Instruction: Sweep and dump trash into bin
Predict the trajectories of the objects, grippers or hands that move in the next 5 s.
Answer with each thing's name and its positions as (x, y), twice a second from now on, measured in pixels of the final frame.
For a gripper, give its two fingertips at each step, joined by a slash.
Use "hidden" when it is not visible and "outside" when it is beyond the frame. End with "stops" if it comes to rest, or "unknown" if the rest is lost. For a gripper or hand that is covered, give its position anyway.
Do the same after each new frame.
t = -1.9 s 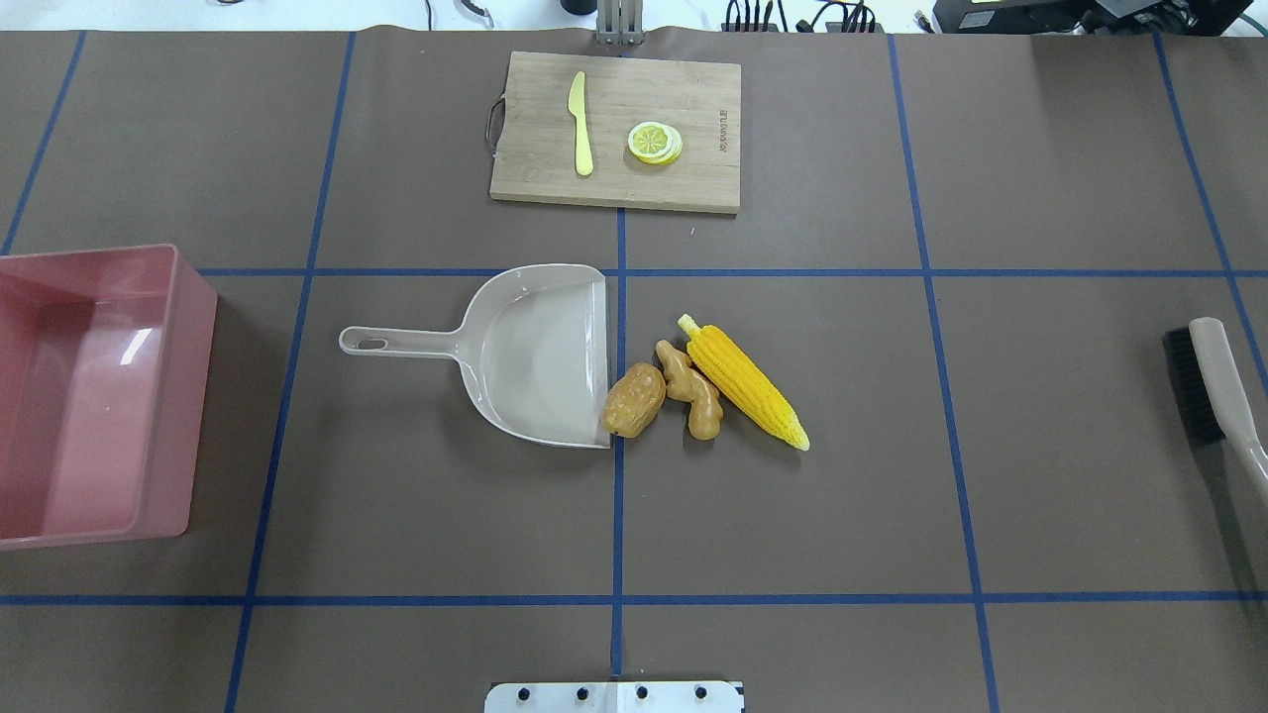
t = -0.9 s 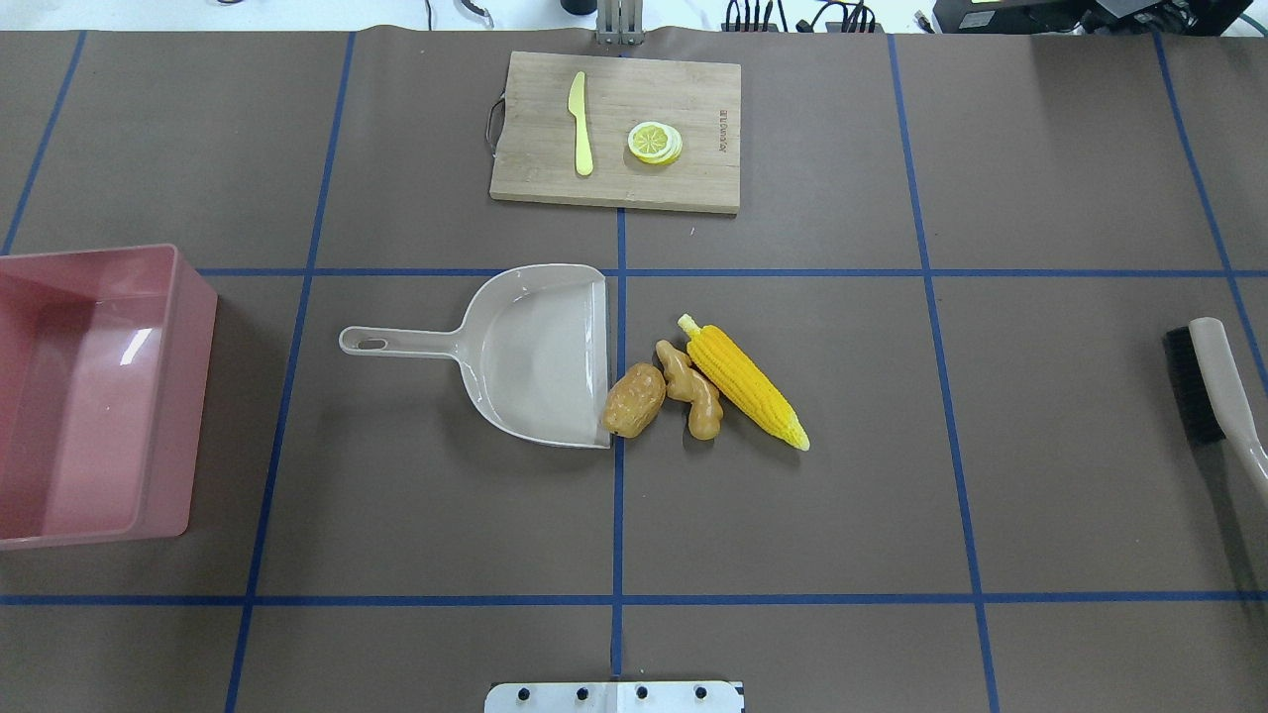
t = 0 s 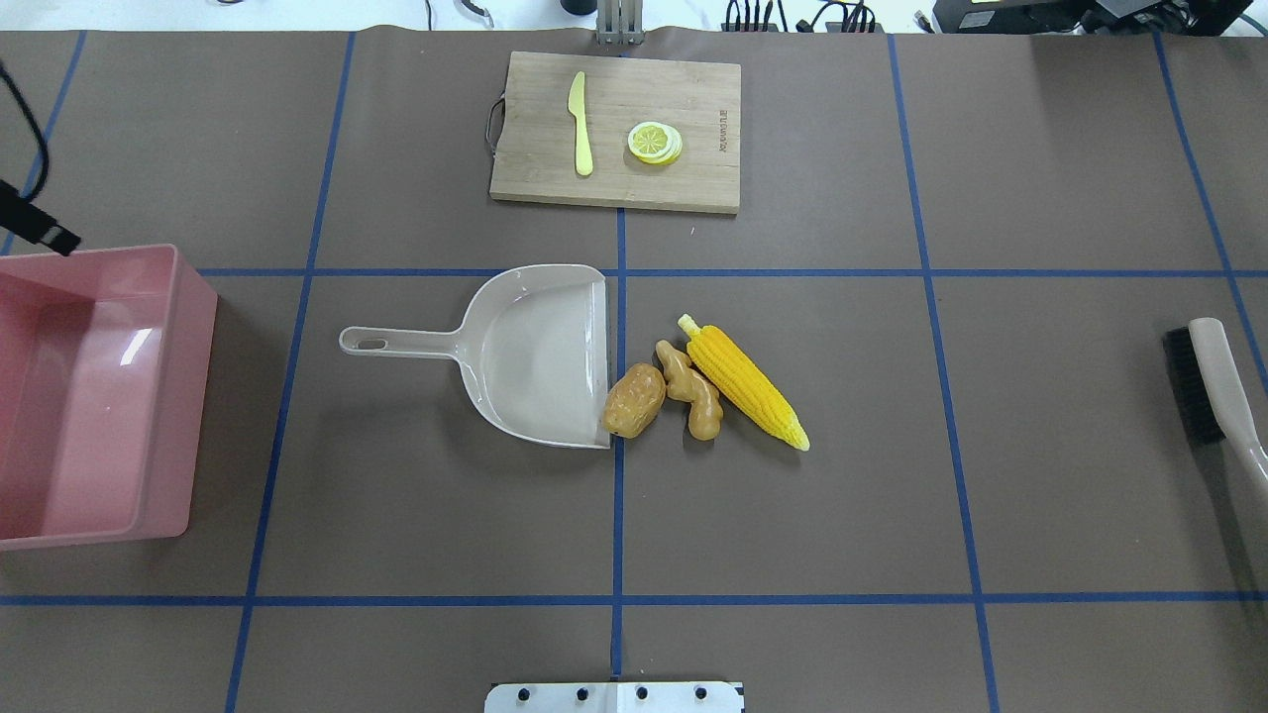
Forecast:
white brush with black bristles: (1222, 408) (1222, 408) (1222, 408) (1222, 408) (1222, 408) (1222, 408) (1222, 408) (1222, 408) (1222, 408) (1167, 407) (1015, 430)
robot's left gripper: (33, 209)/(85, 248) (297, 202)/(332, 266) (369, 218)/(390, 291) (382, 224)/(389, 304) (412, 254)/(414, 330) (445, 306)/(447, 373) (450, 320)/(452, 386) (459, 330)/(461, 395) stops
robot's right gripper: outside outside outside outside outside outside (1252, 514)/outside (1236, 534)/outside (1250, 536)/outside (1186, 536)/(1210, 538) (1010, 559)/(1035, 563)

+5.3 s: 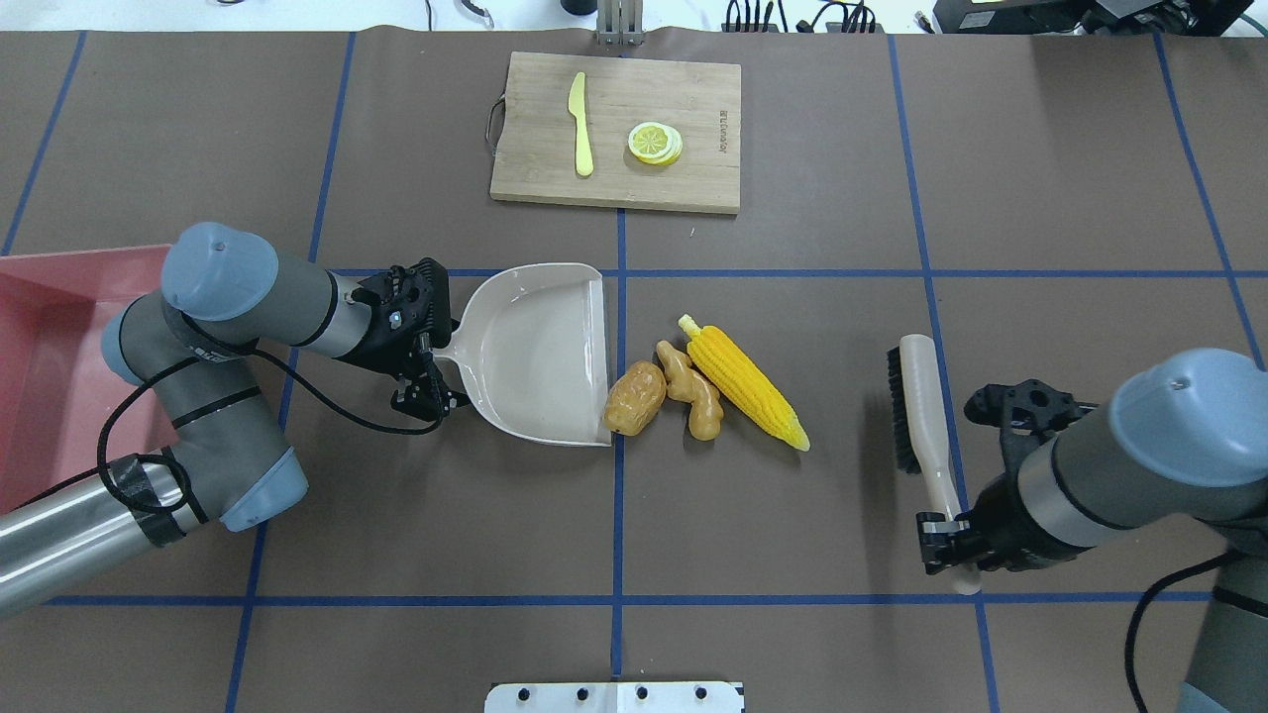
white brush with black bristles: (927, 444) (840, 458) (819, 454) (830, 439) (832, 439) (809, 443) (757, 448) (713, 452) (676, 447) (644, 442) (612, 436)
yellow corn cob: (745, 382) (744, 382) (741, 381) (745, 382) (745, 382) (737, 384) (710, 389) (670, 392) (635, 389) (605, 388) (576, 388)
tan ginger root: (691, 390) (691, 390) (691, 390) (691, 390) (691, 390) (688, 388) (669, 385) (631, 388) (598, 385) (567, 385) (542, 389)
brown potato: (634, 398) (634, 398) (634, 398) (634, 398) (634, 398) (633, 395) (621, 387) (586, 386) (542, 388) (516, 380) (496, 373)
robot's right gripper: (927, 563)/(953, 566) (834, 573)/(859, 574) (809, 560)/(835, 562) (823, 549)/(851, 550) (842, 543)/(868, 542) (817, 542)/(842, 541) (754, 549)/(779, 547) (705, 551)/(730, 550) (668, 542)/(693, 542) (628, 538)/(653, 538) (590, 533)/(615, 534)

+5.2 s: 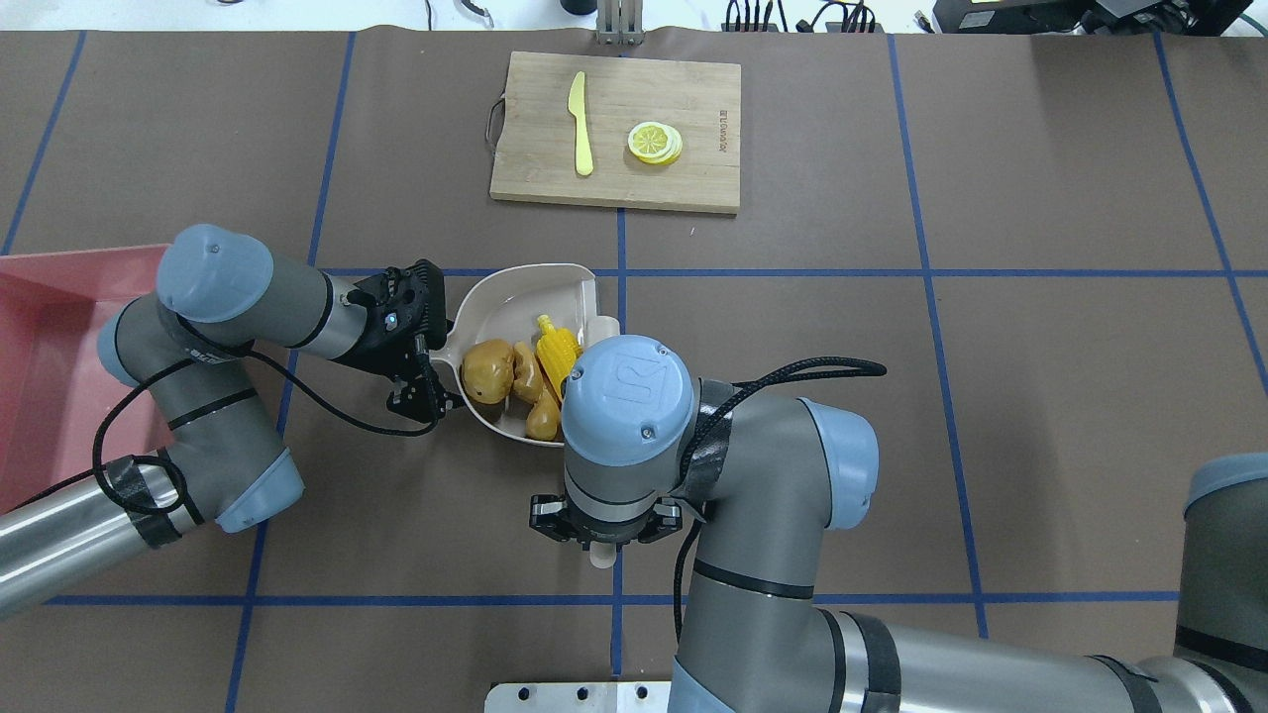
white dustpan: (501, 355) (500, 355) (500, 355) (500, 355) (501, 355) (504, 355) (507, 356) (510, 356) (513, 355) (512, 336) (427, 309)
white brush with black bristles: (602, 434) (579, 423) (556, 412) (544, 395) (560, 365) (711, 337) (873, 310) (1037, 297) (1188, 342) (1242, 370) (1242, 377)
yellow corn cob: (567, 388) (561, 377) (555, 366) (551, 358) hidden hidden hidden (570, 356) (574, 354) (572, 332) (489, 303)
tan ginger root: (535, 390) hidden hidden hidden hidden hidden hidden (544, 391) (551, 390) (551, 371) (470, 346)
brown potato: (489, 370) hidden hidden hidden (489, 360) (492, 363) (495, 365) (498, 367) (502, 368) (499, 351) (412, 331)
robot's left gripper: (462, 337)/(465, 402) (461, 338)/(464, 403) (461, 338)/(464, 403) (460, 338)/(463, 403) (462, 337)/(465, 402) (464, 337)/(468, 401) (467, 342)/(470, 397) (471, 357)/(473, 385) (474, 369)/(474, 372) (476, 362)/(476, 363) (432, 309)/(432, 309)
robot's right gripper: (580, 531)/(606, 532) (545, 523)/(570, 524) (518, 515)/(544, 517) (503, 493)/(529, 496) (518, 470)/(544, 473) (621, 451)/(647, 454) (838, 425)/(865, 424) (1057, 411)/(1083, 410) (1222, 475)/(1245, 475) outside outside

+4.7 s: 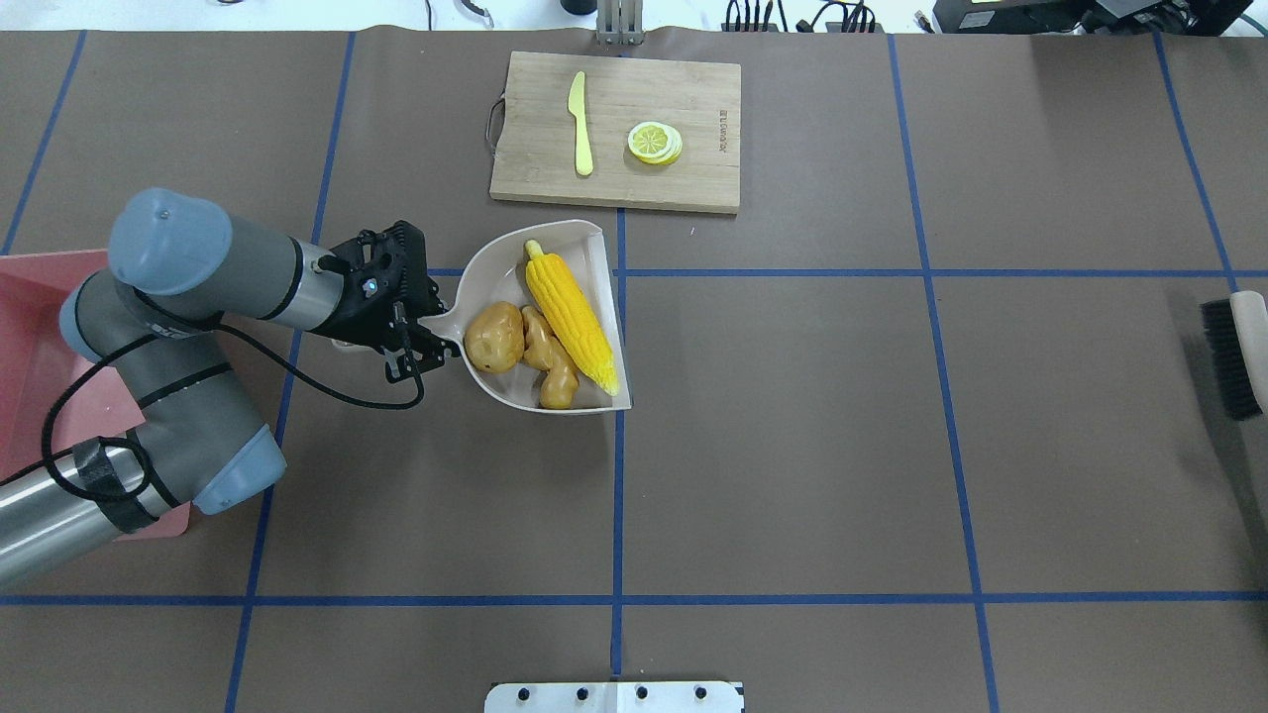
white dustpan: (509, 323) (348, 297) (186, 270) (48, 276) (6, 321) hidden hidden hidden (4, 293) (70, 280) (180, 258)
white brush with black bristles: (1246, 372) (1239, 381) (1232, 390) stops
yellow corn cob: (571, 317) (411, 290) (251, 263) (95, 270) (15, 344) (36, 373) (103, 361) (138, 350) stops
tan ginger root: (549, 356) (395, 335) (240, 314) (87, 324) (8, 368) hidden hidden (65, 326) stops
brown potato: (495, 337) (332, 325) (168, 313) (51, 305) hidden hidden hidden (68, 432) (69, 458) stops
robot's left gripper: (465, 339)/(465, 340) (368, 287)/(369, 288) (173, 269)/(173, 270) outside outside outside outside outside outside outside (92, 273)/(92, 274)
robot's right gripper: outside outside outside (1264, 513)/outside outside outside outside outside outside outside outside

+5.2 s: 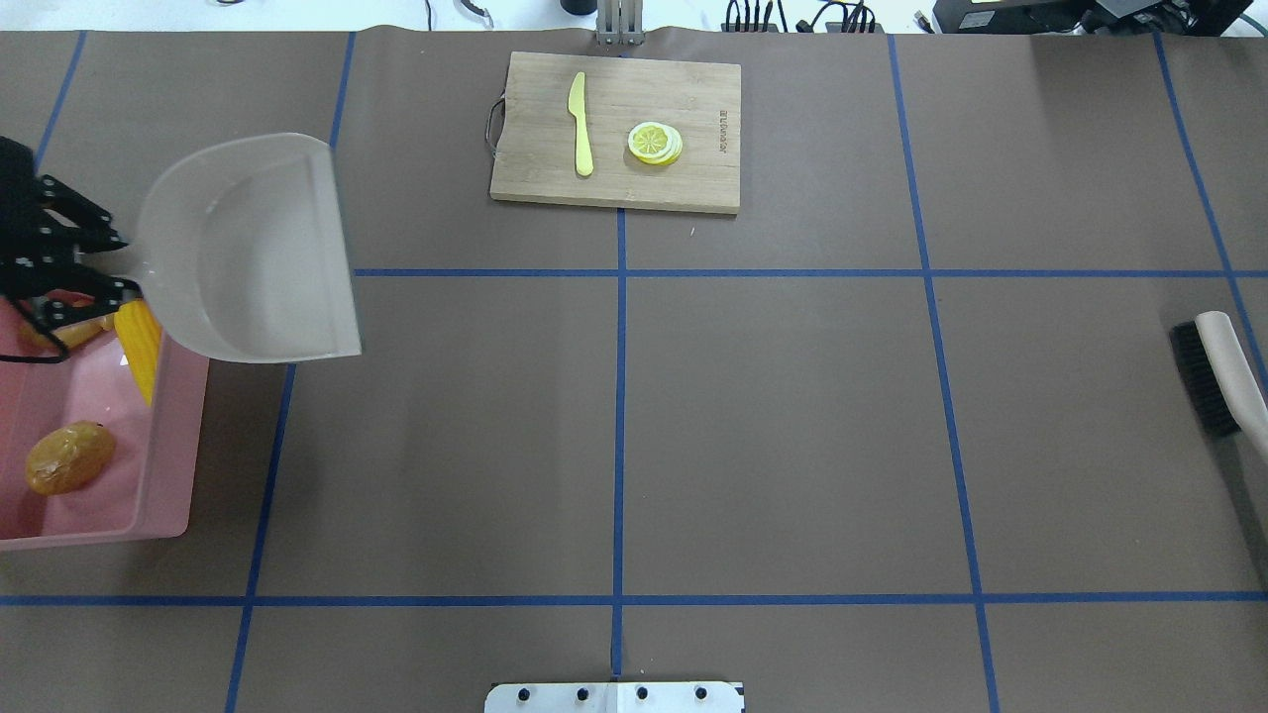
white dustpan: (214, 252) (357, 301) (465, 342) (507, 327) stops
robot's left gripper: (158, 277)/(159, 278) (339, 328)/(339, 329) (420, 348)/(420, 349) (467, 329)/(467, 330) (467, 315)/(465, 346) (410, 254)/(408, 327) (254, 161)/(269, 236) (18, 168)/(58, 223) outside outside outside

